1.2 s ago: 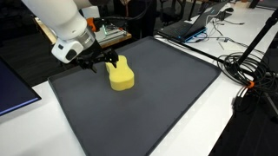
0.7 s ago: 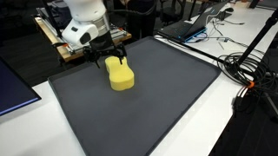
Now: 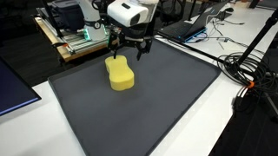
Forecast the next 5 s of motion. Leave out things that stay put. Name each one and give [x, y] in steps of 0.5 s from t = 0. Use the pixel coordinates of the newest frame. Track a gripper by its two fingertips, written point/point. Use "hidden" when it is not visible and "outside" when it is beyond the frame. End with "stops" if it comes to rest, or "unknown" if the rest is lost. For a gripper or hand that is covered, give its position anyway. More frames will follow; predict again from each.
gripper: [114, 57]/[136, 59] [102, 66]/[123, 75] [111, 52]/[126, 68] [133, 48]/[145, 64] [148, 49]/[162, 63] [146, 58]/[159, 68] [138, 50]/[150, 58] [130, 42]/[141, 49] [121, 41]/[132, 45] [116, 43]/[128, 44] [112, 50]/[125, 47]

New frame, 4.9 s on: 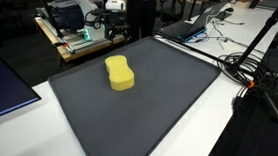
gripper: [113, 47]/[126, 45] [111, 53]/[124, 48] [97, 54]/[110, 47] [92, 54]/[105, 46] [89, 54]/[103, 45] [86, 66]/[101, 56] [82, 82]/[99, 71] [89, 80]/[108, 67] [103, 67]/[121, 56] [114, 53]/[133, 48] [115, 43]/[133, 41]

